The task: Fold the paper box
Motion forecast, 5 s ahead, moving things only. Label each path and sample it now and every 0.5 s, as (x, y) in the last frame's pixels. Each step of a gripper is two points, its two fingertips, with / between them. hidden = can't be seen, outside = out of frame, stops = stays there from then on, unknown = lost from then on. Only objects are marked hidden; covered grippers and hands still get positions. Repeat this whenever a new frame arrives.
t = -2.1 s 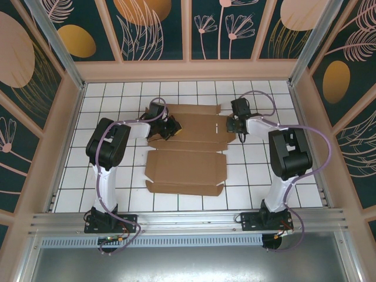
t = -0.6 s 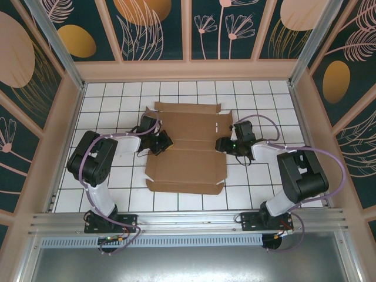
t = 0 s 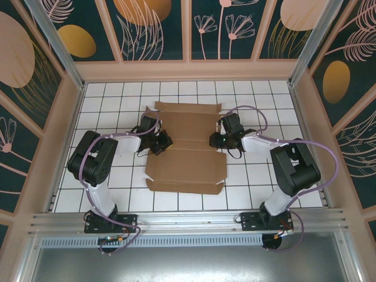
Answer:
robot's left gripper: (172, 144)/(172, 144) (178, 132)/(181, 130) (160, 101)/(166, 95) (153, 102)/(164, 96) (158, 110)/(168, 105) (161, 109)/(170, 104) (162, 104)/(172, 102) (166, 101)/(177, 99) (139, 106)/(149, 103) (145, 119)/(151, 117) (148, 122)/(149, 121)
robot's right gripper: (212, 142)/(219, 142) (206, 124)/(216, 124) (189, 130)/(202, 127) (189, 132)/(201, 129) (189, 132)/(201, 129) stops

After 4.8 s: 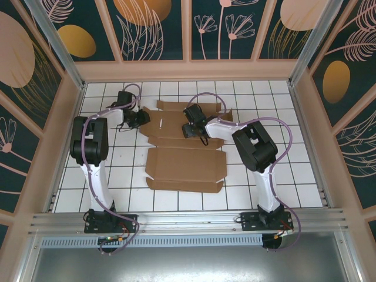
robot's left gripper: (145, 122)/(149, 120) (149, 121)/(150, 121) (151, 121)/(151, 121) (151, 120)/(151, 119) (156, 124)/(157, 122) (160, 124)/(164, 120) (169, 118)/(176, 116) (175, 120)/(179, 120) (161, 110)/(162, 111) (153, 114)/(153, 114) (157, 117)/(157, 118)

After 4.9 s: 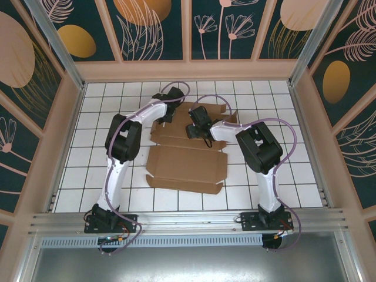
brown cardboard box: (190, 147) (190, 147) (190, 147) (190, 147) (190, 147) (190, 148) (190, 151) (190, 149) (186, 142) (187, 139) (187, 136)
robot's left gripper: (156, 117)/(157, 117) (151, 115)/(162, 115) (147, 140)/(158, 137) (152, 139)/(161, 136) (168, 136)/(177, 134) (168, 130)/(177, 127) (188, 124)/(188, 124) (185, 137)/(186, 137) (191, 128)/(191, 128) (191, 128)/(191, 128) (170, 137)/(170, 137)
robot's right gripper: (191, 132)/(201, 129) (191, 132)/(201, 129) (191, 132)/(201, 129) (191, 132)/(201, 129) (191, 132)/(201, 129) (190, 133)/(201, 130) (201, 122)/(210, 121) (207, 129)/(207, 129) (214, 138)/(214, 138) (207, 139)/(214, 139) (223, 127)/(237, 130)

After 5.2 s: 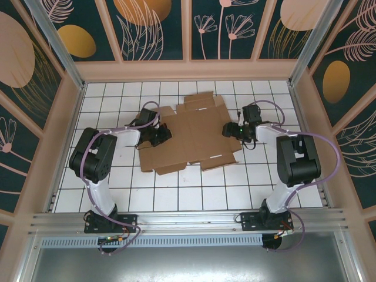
brown cardboard box: (187, 135) (186, 134) (185, 133) (182, 129) (178, 126) (176, 127) (173, 128) (172, 129) (172, 131) (172, 132) (172, 134)
robot's left gripper: (171, 136)/(171, 136) (170, 137)/(170, 137) (169, 137)/(170, 137) (171, 137)/(171, 137) (178, 104)/(182, 100) (182, 98)/(189, 92) (183, 99)/(188, 92) (182, 95)/(187, 88) (183, 93)/(188, 87) (185, 93)/(185, 93) (179, 98)/(179, 98)
robot's right gripper: (225, 132)/(238, 135) (225, 132)/(232, 135) (227, 134)/(229, 134) (221, 119)/(221, 119) (211, 106)/(211, 105) (206, 105)/(206, 105) (204, 104)/(204, 104) (202, 106)/(202, 106) (201, 107)/(201, 107) (198, 109)/(202, 103) (198, 101)/(207, 93)

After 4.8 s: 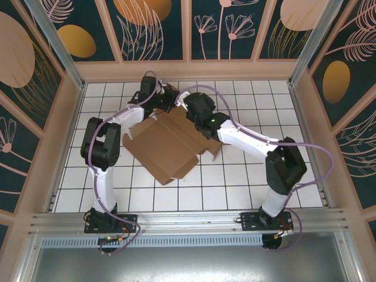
robot's left gripper: (183, 97)/(183, 97) (172, 100)/(172, 100) (161, 102)/(161, 102) (158, 113)/(158, 113) (160, 110)/(160, 110) (161, 109)/(161, 109) (161, 109)/(161, 109) (162, 105)/(162, 105) (163, 99)/(163, 99) (165, 99)/(165, 99) (164, 104)/(164, 104)
robot's right gripper: (196, 107)/(203, 98) (198, 109)/(208, 101) (209, 110)/(220, 107) (208, 113)/(217, 114) (203, 108)/(211, 113) (199, 106)/(206, 110) (212, 107)/(220, 110) (233, 106)/(241, 106) (214, 115)/(221, 112) (208, 119)/(213, 114) (205, 125)/(211, 120)

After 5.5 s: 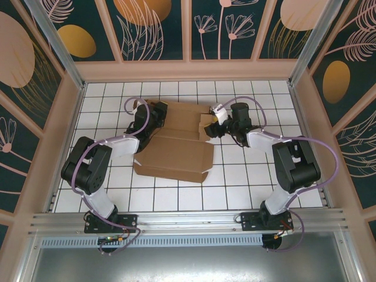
robot's right gripper: (205, 127)/(213, 120) (204, 127)/(213, 120) (208, 125)/(216, 120) (209, 130)/(221, 124) (206, 123)/(216, 118) (205, 117)/(213, 114) (209, 114)/(210, 113) (208, 111)/(211, 111) (210, 120)/(225, 117) (211, 118)/(223, 115) (207, 116)/(215, 114)

